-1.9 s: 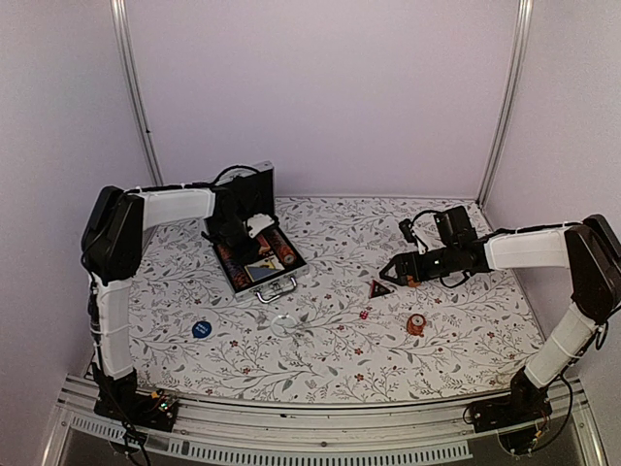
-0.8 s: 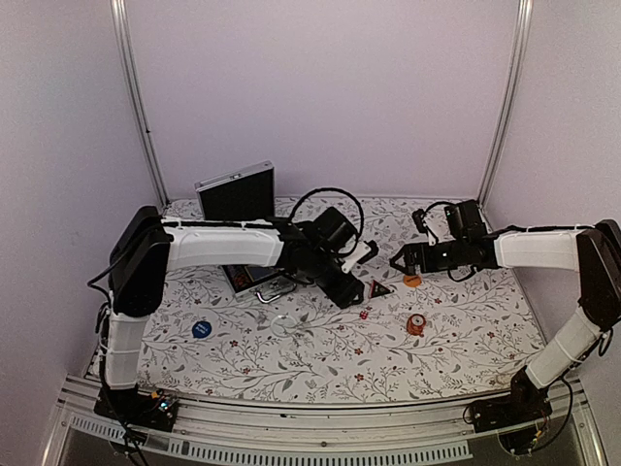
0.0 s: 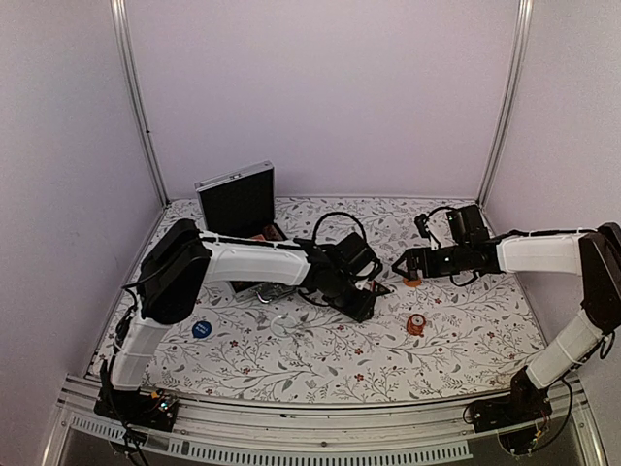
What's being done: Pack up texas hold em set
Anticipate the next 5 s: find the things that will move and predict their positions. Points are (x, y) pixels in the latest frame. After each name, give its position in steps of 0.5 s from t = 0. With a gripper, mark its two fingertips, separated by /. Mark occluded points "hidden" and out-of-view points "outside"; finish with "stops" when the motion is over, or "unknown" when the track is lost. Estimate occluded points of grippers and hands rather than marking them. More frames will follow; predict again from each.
robot's left gripper: (355, 308)/(371, 316) (361, 311)/(370, 316) (354, 310)/(358, 313) (291, 244)/(294, 247) (260, 246)/(263, 249) (259, 251)/(261, 254) stops

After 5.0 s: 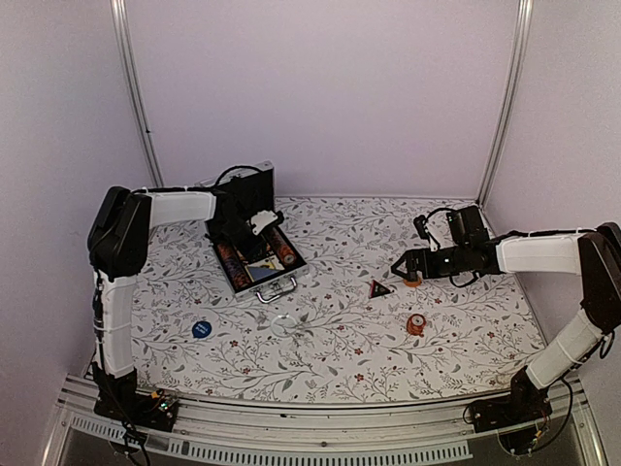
robot's left gripper: (258, 252)/(264, 258) (260, 251)/(263, 255) (259, 254)/(261, 256) (256, 255)/(258, 258) (255, 245)/(261, 251) (244, 219)/(265, 233) (219, 199)/(250, 209) (231, 220)/(259, 223) (220, 249)/(252, 250) (229, 250)/(262, 253) (239, 255)/(272, 260)
robot's right gripper: (393, 269)/(418, 267) (392, 270)/(418, 268) (392, 271)/(417, 269) (392, 272)/(417, 270) (392, 272)/(417, 270) (392, 272)/(418, 270) (396, 277)/(425, 274) (402, 282)/(433, 278) (398, 294)/(430, 289) (399, 315)/(430, 307) (403, 327)/(427, 318)

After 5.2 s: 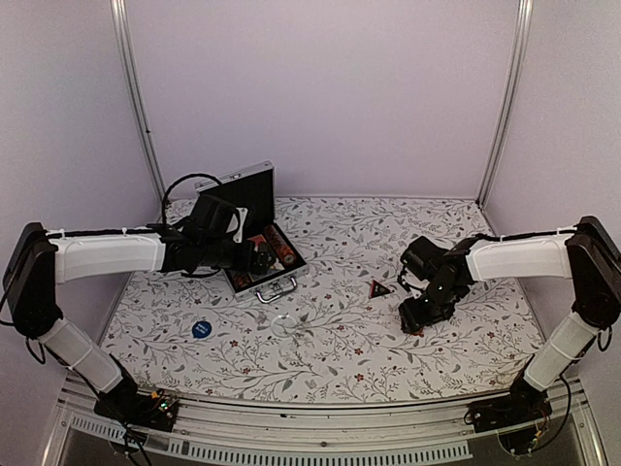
stack of red poker chips: (416, 323) (416, 323) (404, 312) (382, 301) (362, 299) (350, 299) (348, 300) (348, 301) (348, 303) (345, 306) (332, 286)
robot's left gripper: (242, 255)/(275, 259) (243, 255)/(276, 260) (247, 254)/(279, 259) (282, 260)/(306, 259) (315, 287)/(331, 279) (335, 301)/(345, 288) (344, 301)/(350, 288) (350, 300)/(354, 292) (352, 301)/(355, 296) (351, 302)/(353, 296) (331, 279)/(334, 275)
robot's right gripper: (404, 330)/(426, 321) (407, 329)/(423, 323) (404, 323)/(419, 317) (373, 304)/(386, 298) (350, 305)/(362, 296) (341, 306)/(353, 297) (342, 308)/(353, 299) (344, 309)/(355, 299) (346, 310)/(357, 300) (340, 314)/(361, 297) (340, 289)/(367, 271)

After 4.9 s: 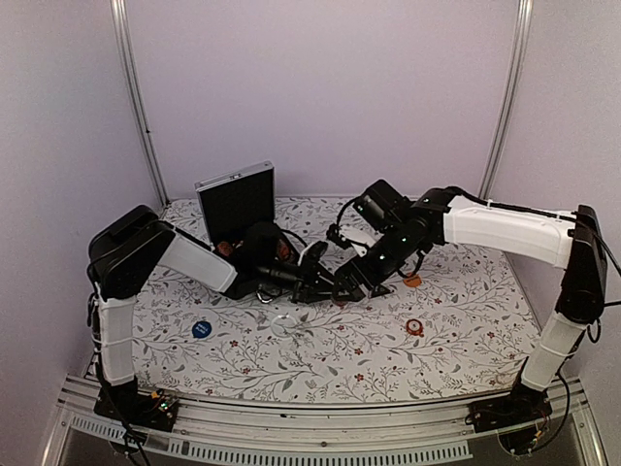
stack of red poker chips: (340, 298) (309, 253) (293, 234) (292, 242) (291, 250) (290, 255) (290, 256) (289, 259) hidden (288, 259) (288, 259)
robot's left gripper: (340, 292)/(343, 288) (300, 223)/(304, 222) (292, 228)/(296, 232) (293, 242)/(297, 246) (293, 246)/(296, 251) (292, 252)/(295, 257) (291, 253)/(295, 258) (291, 257)/(295, 262) (290, 257)/(295, 264) (289, 253)/(294, 261) (285, 241)/(291, 249)
robot's right gripper: (335, 298)/(363, 278) (358, 276)/(385, 263) (364, 286)/(389, 272) (367, 288)/(392, 275) (366, 287)/(392, 274) (366, 287)/(392, 274) (367, 288)/(392, 275) (367, 289)/(392, 276) (367, 290)/(392, 277) (367, 291)/(392, 279) (369, 295)/(394, 282)

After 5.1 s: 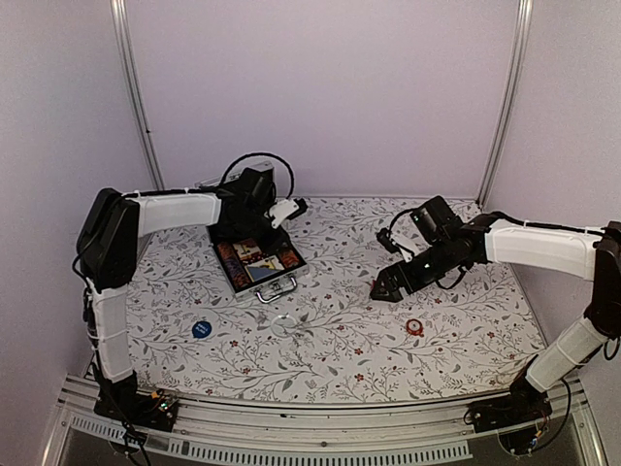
red poker chip: (414, 327) (414, 327) (414, 327) (414, 327) hidden hidden hidden (376, 307) (373, 308) stops
robot's left gripper: (283, 239)/(290, 248) (270, 211)/(287, 224) (274, 216)/(293, 229) (276, 217)/(295, 231) (278, 219)/(299, 234) (279, 220)/(301, 235) (281, 224)/(303, 239) (300, 267)/(319, 268) (333, 294)/(348, 285) (356, 301)/(367, 289) (367, 310)/(375, 300)
robot's right gripper: (372, 296)/(398, 284) (393, 310)/(424, 299) (397, 326)/(426, 316) (402, 334)/(422, 326) (395, 335)/(410, 328) (393, 334)/(407, 327) (389, 330)/(403, 323) (377, 316)/(390, 310) (369, 314)/(382, 308) stops

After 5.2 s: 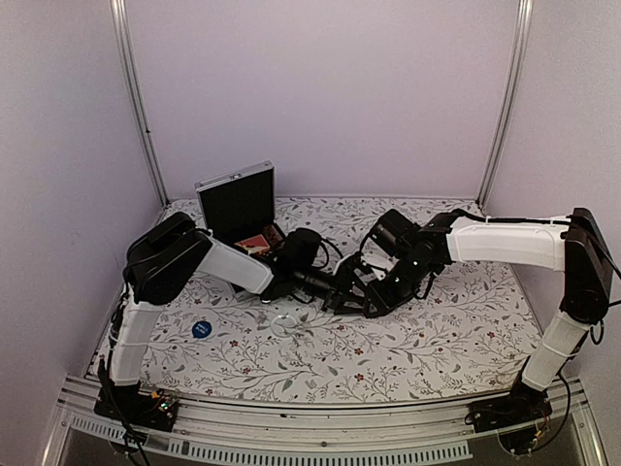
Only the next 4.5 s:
red poker chip: (371, 310) hidden hidden (343, 258) (315, 232) (304, 251) (299, 258) (296, 260) hidden hidden
robot's left gripper: (369, 310)/(376, 301) (373, 311)/(376, 306) (375, 309)/(375, 308) (353, 271)/(354, 270) (316, 223)/(318, 224) (306, 252)/(307, 253) (302, 256)/(303, 258) (298, 257)/(299, 259) (294, 260)/(295, 261) (292, 260)/(294, 261)
robot's right gripper: (366, 315)/(378, 309) (366, 316)/(379, 309) (363, 317)/(383, 305) (364, 287)/(393, 274) (369, 283)/(397, 272) (367, 289)/(394, 278) (365, 290)/(392, 280) (365, 291)/(391, 281) (364, 294)/(391, 283) (363, 296)/(390, 286)

